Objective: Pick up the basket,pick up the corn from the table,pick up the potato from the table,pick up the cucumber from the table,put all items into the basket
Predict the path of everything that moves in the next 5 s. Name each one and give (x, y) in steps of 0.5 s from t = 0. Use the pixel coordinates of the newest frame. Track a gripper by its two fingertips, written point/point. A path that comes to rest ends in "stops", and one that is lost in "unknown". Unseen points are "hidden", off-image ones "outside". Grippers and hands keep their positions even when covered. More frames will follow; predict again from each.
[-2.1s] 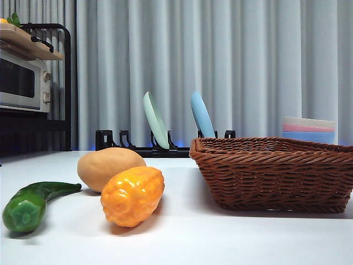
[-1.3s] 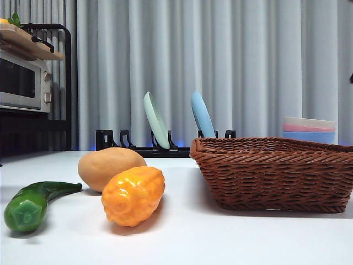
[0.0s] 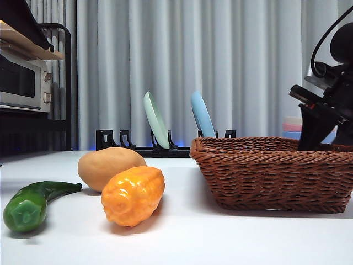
brown wicker basket: (277, 174) (274, 139) (266, 105) (265, 105) (243, 99) (205, 92) (210, 92) (239, 91) (254, 90) (255, 90) (248, 90)
tan potato: (111, 169) (111, 169) (113, 169) (119, 144) (147, 9) (176, 67) (193, 73) (223, 74) (237, 75) (239, 76) hidden
orange-yellow corn: (133, 196) (133, 196) (133, 196) (133, 196) (133, 196) (133, 196) (133, 196) (133, 196) (133, 196) (137, 139) (150, 54)
left gripper: (17, 68)/(48, 47) (58, 90)/(81, 68) (98, 132)/(117, 127) (106, 165)/(126, 169) outside (157, 77)/(196, 72) (156, 31)/(208, 6) (94, 55)/(172, 23) (105, 133)/(176, 117) (107, 136)/(180, 138) outside
right gripper: (296, 160)/(320, 168) (293, 118)/(301, 121) (284, 85)/(291, 89) (283, 85)/(289, 88) (259, 77)/(266, 81) (226, 70)/(234, 73) (230, 71)/(237, 74) (259, 69)/(266, 72) (273, 69)/(280, 73) (275, 70)/(282, 73) (267, 69)/(275, 72)

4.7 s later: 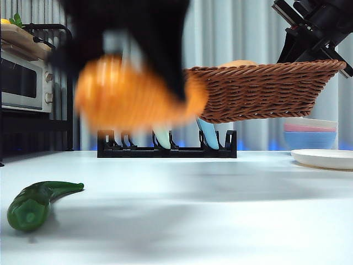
brown wicker basket: (255, 90) (241, 89) (232, 89) (231, 91) (235, 93) (236, 93) (236, 93) (233, 93) (212, 90) (208, 91) (191, 128)
tan potato: (239, 76) hidden (222, 71) (232, 70) (241, 73) (243, 75) (243, 75) (240, 74) (221, 68) (217, 68) (196, 110)
orange-yellow corn: (140, 94) (159, 18) hidden hidden (194, 83) (194, 83) (194, 83) (194, 83) hidden hidden hidden
green cucumber: (40, 204) (40, 204) (40, 204) (40, 204) (40, 204) (40, 204) (35, 204) (53, 87) (134, 51) hidden hidden
left gripper: (102, 94)/(182, 102) outside (164, 75)/(199, 69) outside (0, 61)/(33, 58) (0, 152)/(65, 149) (21, 197)/(57, 200) (32, 91)/(57, 91) (123, 50)/(142, 53) (145, 65)/(172, 62) outside
right gripper: (275, 70)/(282, 73) (261, 67)/(268, 71) (252, 67)/(260, 70) (251, 68)/(258, 71) (254, 70)/(261, 73) (255, 70)/(263, 73) (255, 70)/(263, 73) (253, 69)/(260, 73) (233, 65)/(240, 68) (230, 66)/(237, 69) (225, 105)/(232, 108)

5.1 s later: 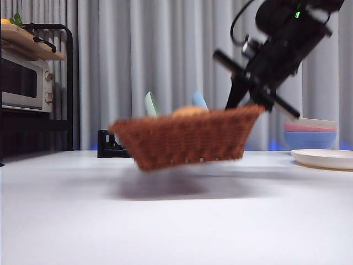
brown wicker basket: (186, 137) (180, 168) stops
tan potato: (191, 121) (189, 152) stops
right gripper: (223, 115)/(230, 119) (224, 134)/(240, 136) (246, 41)/(275, 52) outside outside outside outside outside outside outside outside

